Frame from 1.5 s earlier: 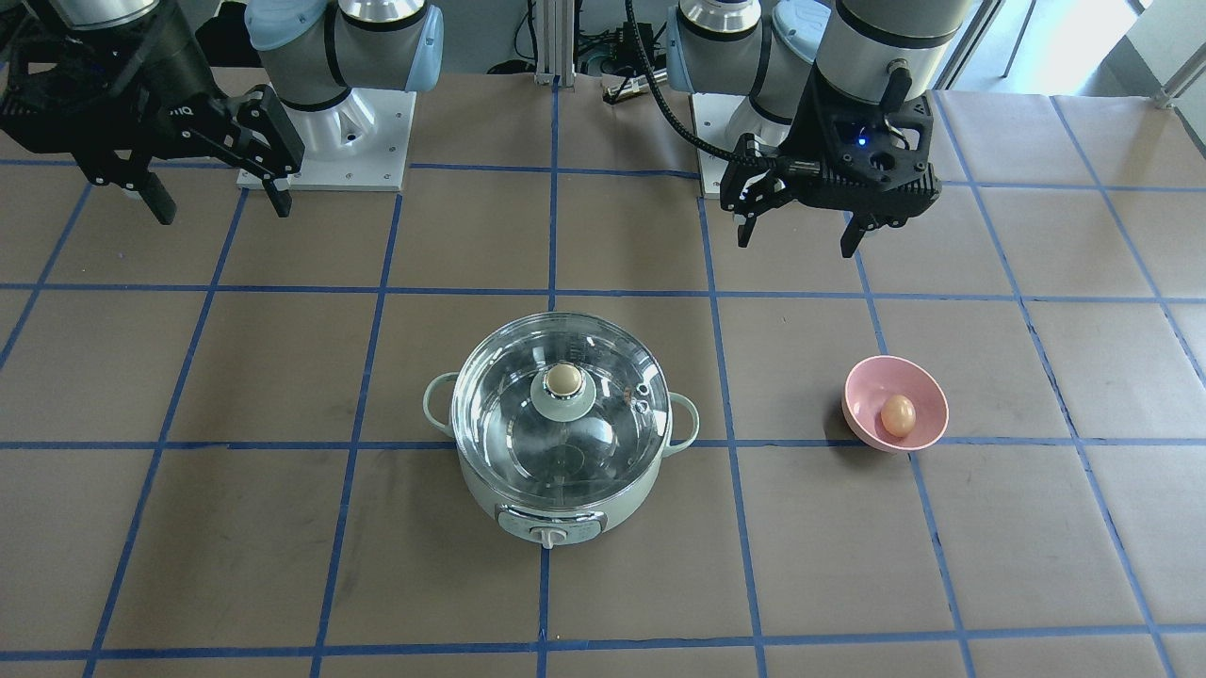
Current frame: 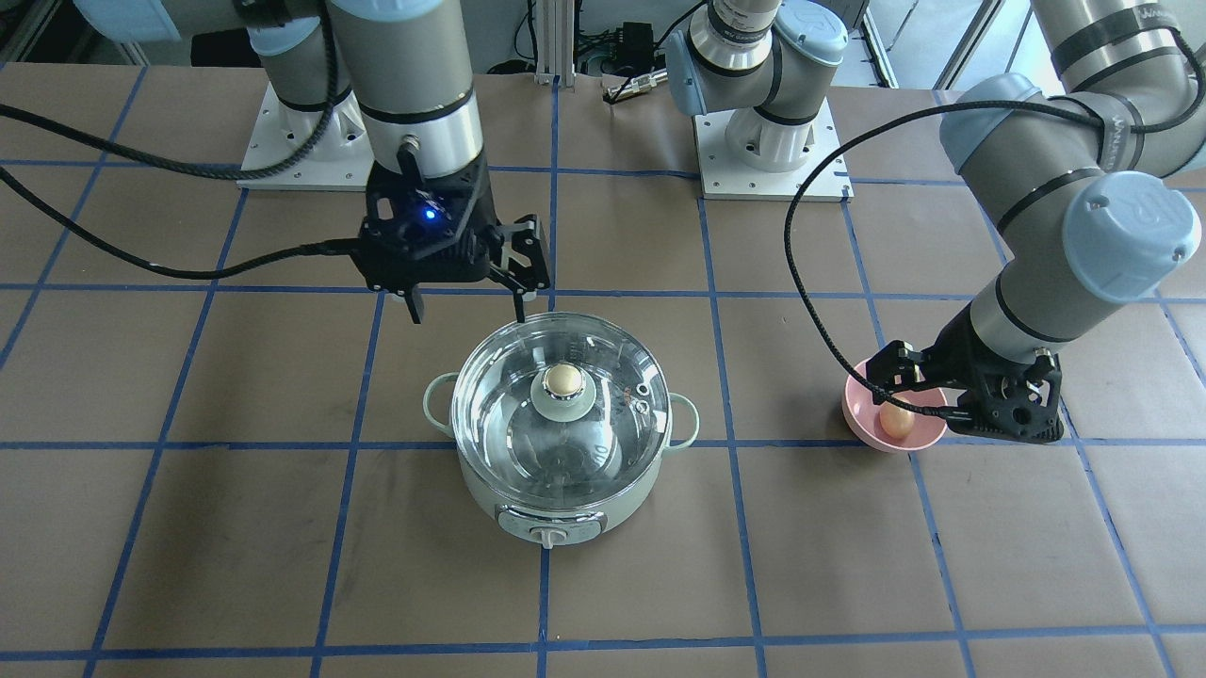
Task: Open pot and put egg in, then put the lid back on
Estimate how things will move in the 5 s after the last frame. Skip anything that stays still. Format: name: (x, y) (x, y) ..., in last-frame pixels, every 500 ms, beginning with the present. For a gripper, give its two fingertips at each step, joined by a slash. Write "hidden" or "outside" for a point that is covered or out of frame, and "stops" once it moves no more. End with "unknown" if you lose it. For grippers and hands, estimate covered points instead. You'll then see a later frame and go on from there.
glass pot lid: (562, 405) (562, 405) (562, 405) (531, 395) (469, 374) (407, 354) (324, 319) (241, 284) (158, 249) (147, 247) (136, 246)
brown egg: (897, 414) (897, 414) (897, 414) (897, 414) (897, 414) (897, 414) (898, 414) (898, 413) (899, 412) (801, 414) (703, 415)
robot's left gripper: (955, 405)/(876, 395) (942, 417)/(872, 408) (931, 413)/(864, 405) (929, 413)/(864, 406) (928, 408)/(865, 401) (924, 408)/(862, 402) (918, 410)/(860, 404) (901, 409)/(870, 406) (909, 402)/(877, 398) (907, 357)/(872, 356) (782, 360)/(745, 360)
robot's right gripper: (510, 316)/(415, 314) (577, 369)/(492, 362) (603, 387)/(525, 378) (594, 393)/(546, 388) (585, 379)/(539, 375) (437, 323)/(384, 321) (266, 234)/(207, 236) (206, 203)/(146, 205) (183, 201)/(123, 205) (157, 197)/(96, 202) (149, 194)/(89, 200)

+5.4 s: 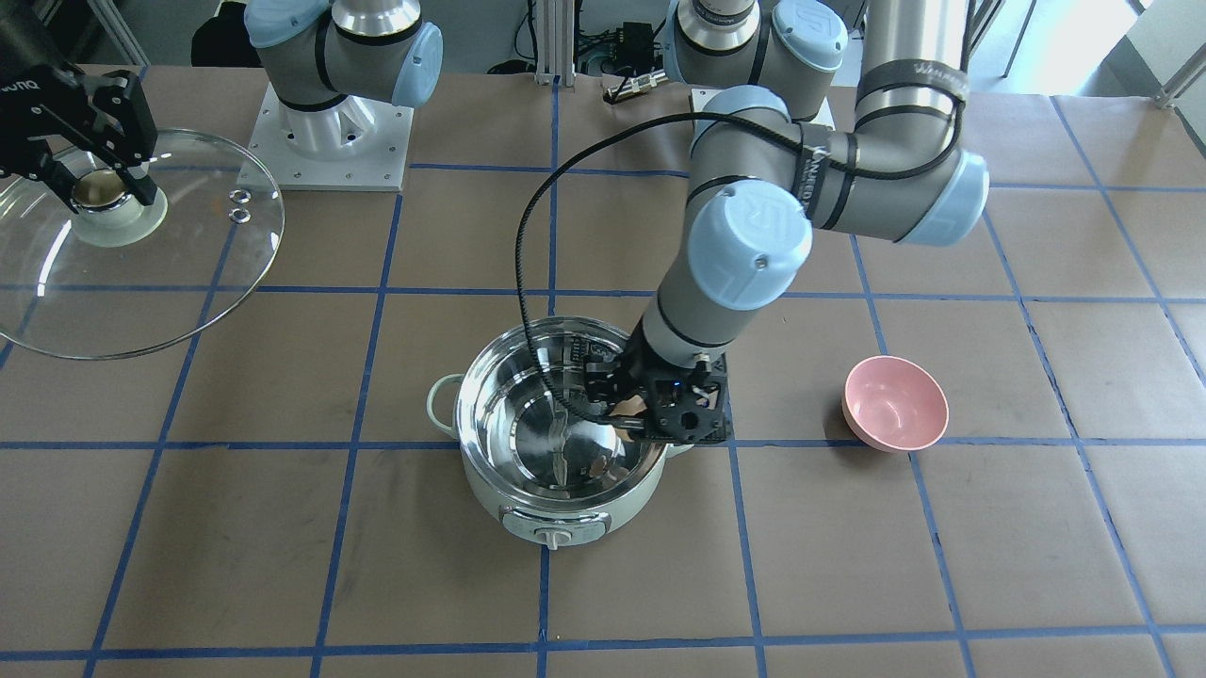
glass pot lid: (128, 245) (133, 243) (137, 242) (183, 259) (270, 294) (358, 329) (452, 365) (552, 401) (556, 406) (560, 411) (563, 414)
brown egg: (629, 416) (603, 432) (577, 448) (557, 458) (543, 463) (529, 468) stops
robot's left gripper: (654, 406)/(617, 405) (586, 419)/(550, 419) (581, 431)/(545, 430) (611, 374)/(534, 370) (727, 255)/(642, 254) (796, 239)/(709, 235) (821, 252)/(734, 246) stops
robot's right gripper: (149, 195)/(88, 200) (160, 194)/(101, 201) (160, 193)/(101, 200) (159, 191)/(99, 197) (183, 207)/(126, 211) (341, 268)/(286, 268) (509, 343)/(459, 340) (576, 379)/(530, 376) (590, 390)/(545, 387) stops

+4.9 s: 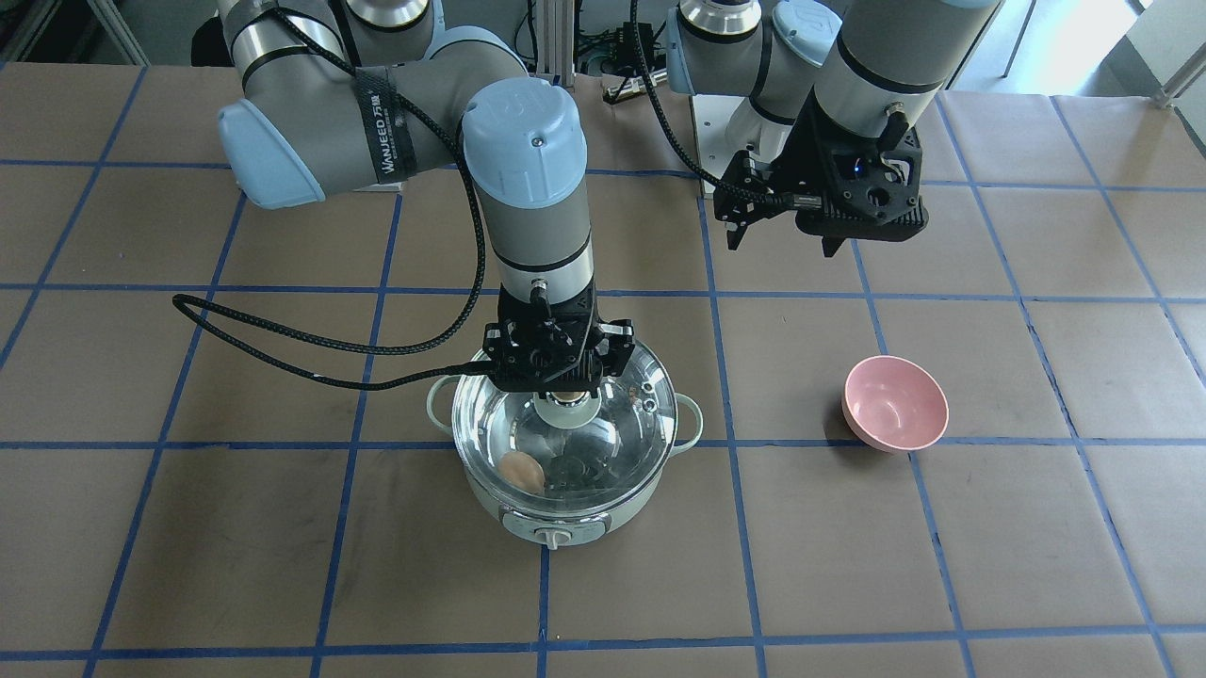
robot's left gripper: (821, 250)/(734, 244) (822, 251)/(735, 245) (823, 252)/(736, 245) (829, 253)/(742, 248) (834, 255)/(748, 250) (838, 259)/(751, 254) (845, 264)/(757, 260) (847, 264)/(758, 261) (868, 262)/(778, 262) stops
robot's right gripper: (590, 396)/(546, 396) (589, 393)/(545, 393) (587, 391)/(543, 390) (587, 390)/(544, 389) (586, 391)/(542, 390) (589, 390)/(545, 388) (587, 391)/(543, 388) (599, 393)/(519, 386) (569, 394)/(484, 388) (434, 312)/(333, 318) (350, 235)/(235, 249)

